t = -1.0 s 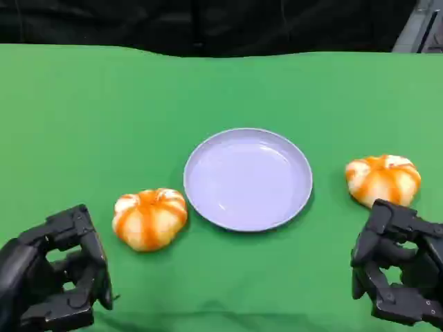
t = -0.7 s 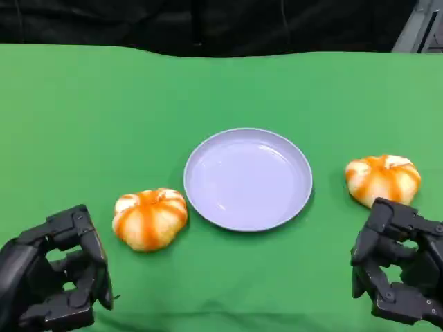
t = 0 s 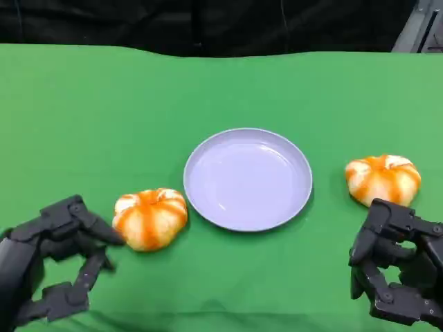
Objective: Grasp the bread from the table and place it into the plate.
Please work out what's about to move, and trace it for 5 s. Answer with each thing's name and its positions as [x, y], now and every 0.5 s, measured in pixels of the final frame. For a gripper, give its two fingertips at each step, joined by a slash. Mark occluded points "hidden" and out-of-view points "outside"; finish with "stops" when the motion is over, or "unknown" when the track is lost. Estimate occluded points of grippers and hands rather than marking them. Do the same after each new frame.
orange striped bread roll: [150, 219] [150, 219] [150, 219] [150, 219] [150, 219] [151, 219] [150, 217] [151, 214] [150, 201] [143, 158] [192, 141]
left gripper: [102, 253]/[123, 242] [157, 266]/[170, 176] [156, 267]/[165, 187] [153, 259]/[158, 187] [159, 256]/[163, 190] [162, 259]/[164, 198] [158, 251]/[163, 196] [159, 245]/[164, 194] [157, 228]/[161, 185] [151, 185]/[149, 147] [195, 171]/[198, 131]
right gripper: [363, 263]/[351, 264] [363, 263]/[350, 264] [362, 263]/[350, 264] [362, 265]/[349, 266] [361, 266]/[348, 268] [359, 267]/[347, 269] [359, 267]/[346, 269] [359, 266]/[346, 268] [358, 267]/[345, 268] stops

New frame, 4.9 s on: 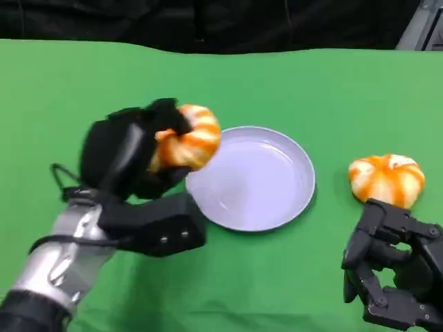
orange striped bread roll: [185, 139] [219, 147] [241, 153] [254, 158] [267, 168] [263, 185] [261, 192] [260, 192] stops
left gripper: [190, 169]/[190, 129] [217, 177]/[227, 139] [232, 182]/[249, 147] [238, 184]/[262, 155] [242, 183]/[279, 157] [236, 190]/[271, 137] [234, 193]/[266, 127] [233, 192]/[264, 124] [241, 173]/[255, 111] [162, 203]/[171, 192] [119, 228]/[126, 230]
right gripper: [357, 266]/[343, 267] [348, 271]/[333, 270] [342, 273]/[327, 273] [339, 275]/[324, 275] [337, 277]/[321, 277] [338, 278]/[322, 279] [338, 279]/[322, 279] [338, 279]/[323, 279] [342, 274]/[326, 274] [346, 268]/[331, 268] [350, 265]/[335, 266]

